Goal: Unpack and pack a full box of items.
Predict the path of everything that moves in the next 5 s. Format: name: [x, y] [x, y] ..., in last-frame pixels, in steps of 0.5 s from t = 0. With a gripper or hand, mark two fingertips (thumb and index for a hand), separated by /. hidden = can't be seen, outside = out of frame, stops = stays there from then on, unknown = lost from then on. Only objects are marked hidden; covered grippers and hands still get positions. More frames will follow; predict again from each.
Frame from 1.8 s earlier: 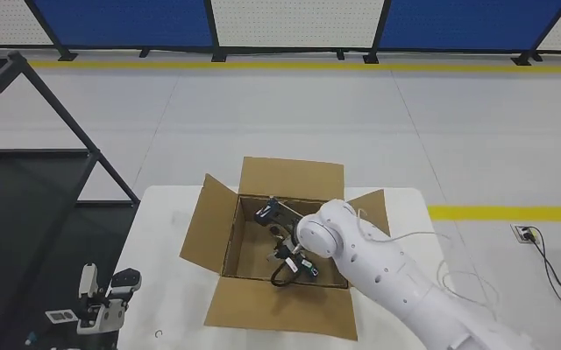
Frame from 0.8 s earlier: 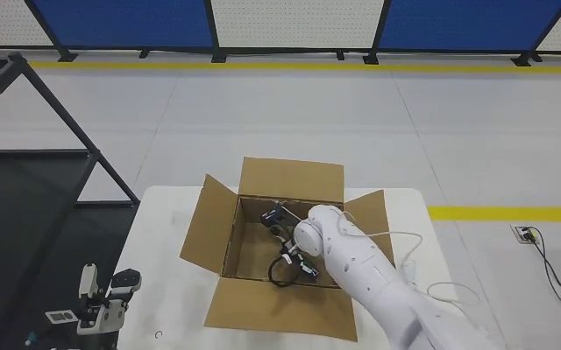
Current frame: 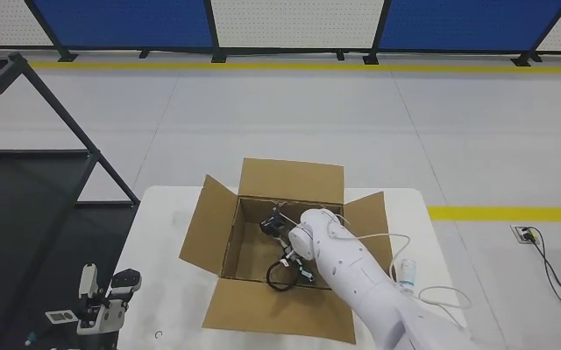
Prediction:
green-handled ratchet wrench: [294, 257] [295, 247] [300, 245] [309, 255] [309, 258] [308, 256] [297, 243] [283, 229] [269, 215] [286, 207] [332, 177]
robot's right gripper: [286, 259]/[294, 252] [288, 246]/[291, 244] [292, 244]/[295, 242] [300, 261]/[313, 249] [297, 260]/[311, 249] [299, 264]/[309, 256] [297, 253]/[299, 252] [276, 230]/[277, 229] [269, 217]/[270, 215] [273, 215]/[274, 213] [325, 174]/[326, 174]

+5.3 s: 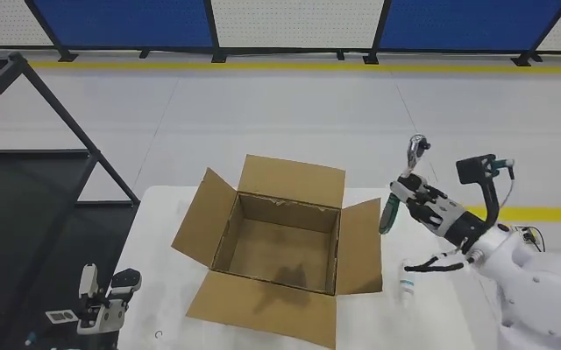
open cardboard box: [279, 246] [279, 246] [279, 246] [279, 246] [279, 246] [279, 246] [279, 246] [279, 246] [279, 246] [279, 246] [266, 261]
green-handled ratchet wrench: [402, 185] [416, 248] [405, 265] [393, 281] [385, 291] stops
robot's left gripper: [130, 273]/[85, 267] [130, 273]/[85, 267] [130, 273]/[85, 267] [130, 273]/[85, 267] [130, 273]/[85, 267] [130, 273]/[85, 267] [130, 273]/[85, 267] [130, 273]/[85, 267] [135, 275]/[100, 269] stops
robot's right gripper: [393, 183]/[395, 182] [411, 243]/[412, 244] [396, 261]/[397, 261] [386, 280]/[387, 280] [382, 287]/[384, 288] [378, 285]/[388, 287] [374, 280]/[391, 284] [383, 261]/[404, 264] [378, 264]/[398, 262] [361, 256]/[367, 255] [360, 253]/[360, 253]

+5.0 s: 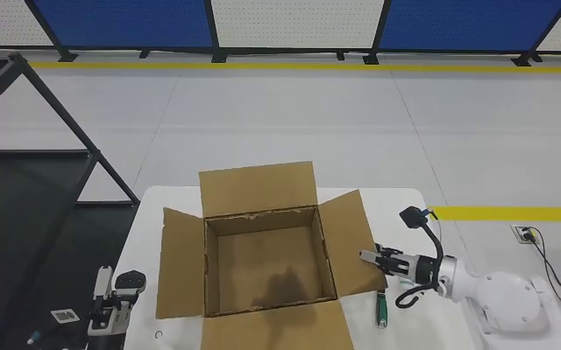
robot's left gripper: [133, 274]/[102, 269] [132, 274]/[100, 269] [133, 274]/[101, 269] [147, 281]/[116, 277] [152, 280]/[122, 275] [158, 277]/[131, 270] [162, 269]/[136, 259] [164, 266]/[138, 254] [163, 266]/[136, 254] [163, 266]/[136, 255] [160, 266]/[131, 256]
robot's right gripper: [360, 253]/[360, 253] [358, 251]/[359, 251] [379, 244]/[404, 249] [388, 277]/[423, 281] [369, 294]/[412, 285] [361, 293]/[407, 283] [355, 286]/[393, 277] [370, 283]/[388, 281] [371, 284]/[387, 282] [372, 286]/[387, 285] [382, 280]/[383, 280]

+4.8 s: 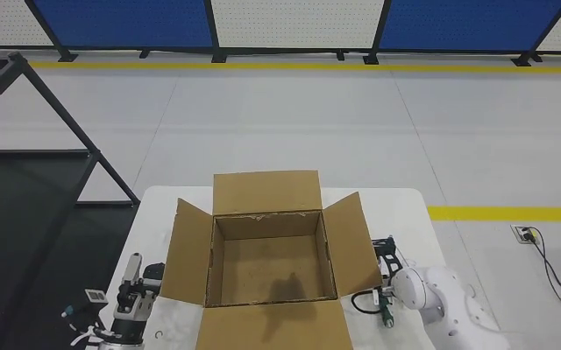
green-handled ratchet wrench: [382, 291] [394, 272] [411, 249] [396, 247] [335, 244] [274, 241] [272, 245] [270, 255] [273, 261] stops
robot's left gripper: [161, 266]/[133, 256] [161, 266]/[132, 257] [161, 267]/[129, 261] [156, 271]/[122, 266] [157, 276]/[122, 273] [133, 286]/[89, 288] [137, 283]/[96, 283] [132, 284]/[90, 284] [128, 285]/[85, 286] [127, 287]/[84, 288] [138, 284]/[98, 284]
robot's right gripper: [380, 286]/[381, 286] [394, 266]/[396, 266] [407, 240]/[409, 240] [404, 242]/[406, 241] [353, 228]/[355, 227] [274, 237]/[275, 236] [273, 239]/[275, 237] [267, 253]/[268, 251] [271, 260]/[272, 259] [268, 267]/[277, 250] [258, 263]/[269, 244]

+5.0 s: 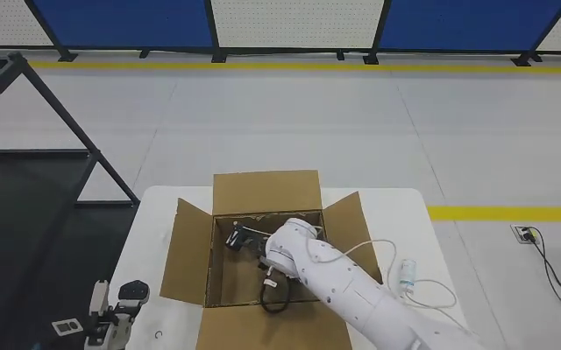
small white bottle: [407, 283] [408, 276] [409, 270] [410, 264] [411, 258] [412, 252] [414, 246] [415, 240] [416, 233] hidden hidden
robot's left gripper: [138, 284]/[98, 284] [151, 278]/[115, 276] [162, 274]/[129, 271] [167, 274]/[136, 271] [164, 276]/[133, 273] [167, 276]/[136, 273] [167, 277]/[137, 273] [165, 278]/[134, 274] [166, 276]/[134, 273] [150, 280]/[111, 280] [135, 286]/[89, 289]
robot's right gripper: [258, 263]/[269, 244] [254, 264]/[268, 238] [337, 239]/[388, 204] [399, 251]/[463, 242] [397, 260]/[453, 259] [392, 273]/[445, 276] [389, 276]/[439, 282] [395, 279]/[415, 281] [414, 239]/[427, 240] [337, 229]/[351, 219] [262, 243]/[272, 233]

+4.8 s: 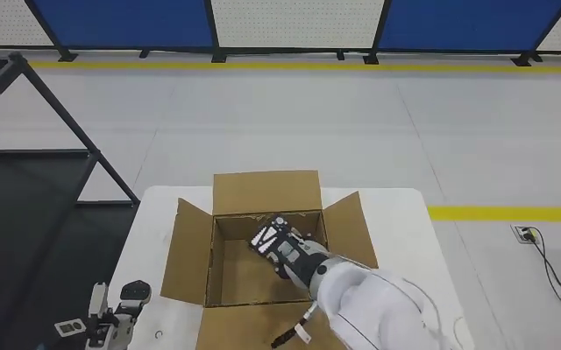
robot's left gripper: [140, 284]/[96, 286] [129, 287]/[83, 291] [137, 285]/[94, 287] [137, 291]/[95, 293] [142, 294]/[104, 294] [152, 299]/[122, 298] [164, 309]/[151, 307] [167, 294]/[180, 299] [167, 272]/[194, 280] [156, 255]/[187, 262] [147, 252]/[174, 259]
robot's right gripper: [273, 246]/[284, 234] [263, 243]/[273, 233] [270, 251]/[278, 242] [279, 255]/[286, 246] [280, 257]/[291, 245] [270, 256]/[286, 238] [250, 250]/[274, 223] [274, 262]/[311, 224] [286, 264]/[324, 227] [297, 264]/[337, 230] [297, 260]/[338, 227]

